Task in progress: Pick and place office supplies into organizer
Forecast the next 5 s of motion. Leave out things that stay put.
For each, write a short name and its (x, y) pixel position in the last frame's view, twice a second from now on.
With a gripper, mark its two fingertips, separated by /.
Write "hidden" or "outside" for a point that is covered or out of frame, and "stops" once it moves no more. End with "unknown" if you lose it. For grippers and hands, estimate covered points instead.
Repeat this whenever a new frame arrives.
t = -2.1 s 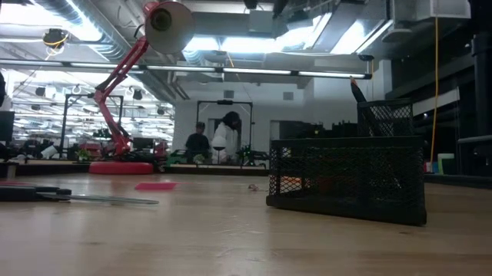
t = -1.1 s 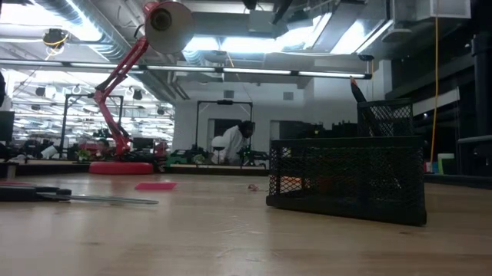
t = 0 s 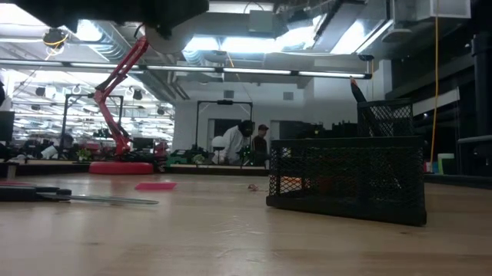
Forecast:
black pen: (337, 2) (373, 21) (382, 52) (383, 95) (386, 123) (391, 131) stops
robot's left gripper: (208, 6)/(208, 6) (203, 24)/(203, 24) (203, 26)/(203, 26) (202, 34)/(202, 34) stops
robot's right gripper: outside (360, 2)/(359, 5) (372, 26)/(371, 28) (364, 70)/(364, 71) (365, 97)/(365, 99) (362, 87)/(362, 92) (328, 21)/(329, 27) outside (284, 22)/(287, 27) (282, 45)/(285, 49) (283, 48)/(286, 51)

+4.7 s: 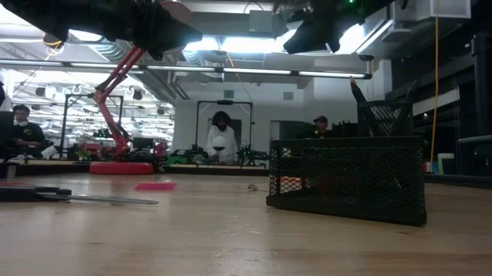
robot's right gripper: (282, 47)/(285, 51) (282, 48)/(286, 52) (287, 60)/(290, 63) (278, 87)/(281, 89) (275, 132)/(279, 134) (274, 159)/(279, 160) (274, 161)/(280, 162) (277, 176)/(282, 176) (279, 176)/(284, 176) (288, 177)/(288, 177) (289, 179)/(289, 179)

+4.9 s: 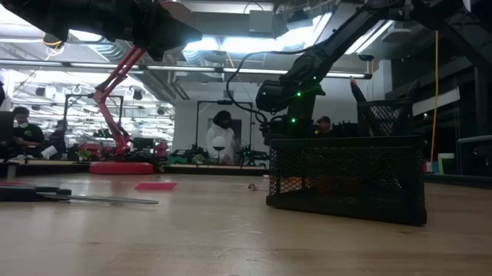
orange pencil: (302, 182) (304, 182) (311, 182) (315, 182) stops
robot's right gripper: (288, 178)/(289, 178) (291, 178)/(291, 178) (287, 170)/(287, 170) (291, 154)/(292, 154) (316, 141)/(317, 141) (319, 157)/(322, 157) (319, 166)/(322, 165) (319, 168)/(322, 167) (316, 180)/(320, 178) (322, 181)/(324, 180) (322, 182)/(324, 181)

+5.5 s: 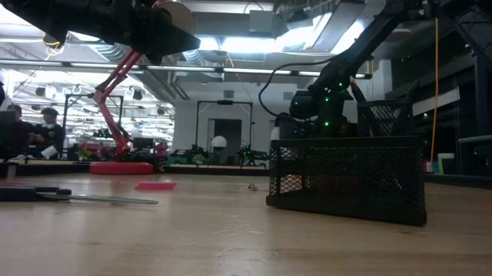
orange pencil: (317, 182) (317, 182) (317, 182) (317, 182) (317, 177) (316, 147) (320, 96) (333, 52) (350, 26) (364, 12) (362, 25)
robot's right gripper: (322, 182)/(323, 181) (322, 182)/(323, 181) (321, 182)/(321, 182) (320, 179)/(321, 179) (320, 172)/(320, 172) (310, 147)/(310, 148) (306, 87)/(306, 87) (322, 47)/(322, 49) outside (361, 1)/(359, 4) (372, 12)/(370, 14)

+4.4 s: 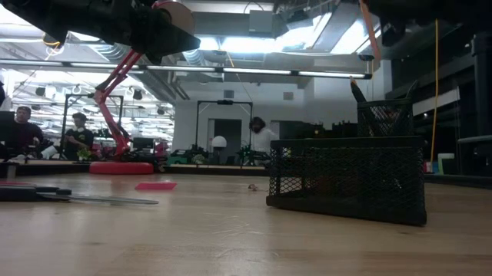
orange pencil: (364, 9) (363, 22) (361, 35) (358, 51) (353, 68) (364, 65) (362, 83) (362, 83) (368, 116) stops
robot's left gripper: (200, 45)/(200, 44) (200, 45)/(200, 44) (200, 45)/(200, 45) (199, 46)/(199, 46) (199, 48)/(199, 48) (199, 49)/(198, 49) (199, 49)/(198, 49) (199, 49)/(198, 49) (198, 49)/(198, 49) (197, 21)/(197, 20) outside
robot's right gripper: outside (370, 14)/(368, 16) (364, 27)/(362, 29) (350, 50)/(349, 51) (344, 66)/(343, 67) (357, 66)/(356, 67) (353, 82)/(353, 83) (353, 79)/(352, 82) (350, 47)/(347, 54) outside outside

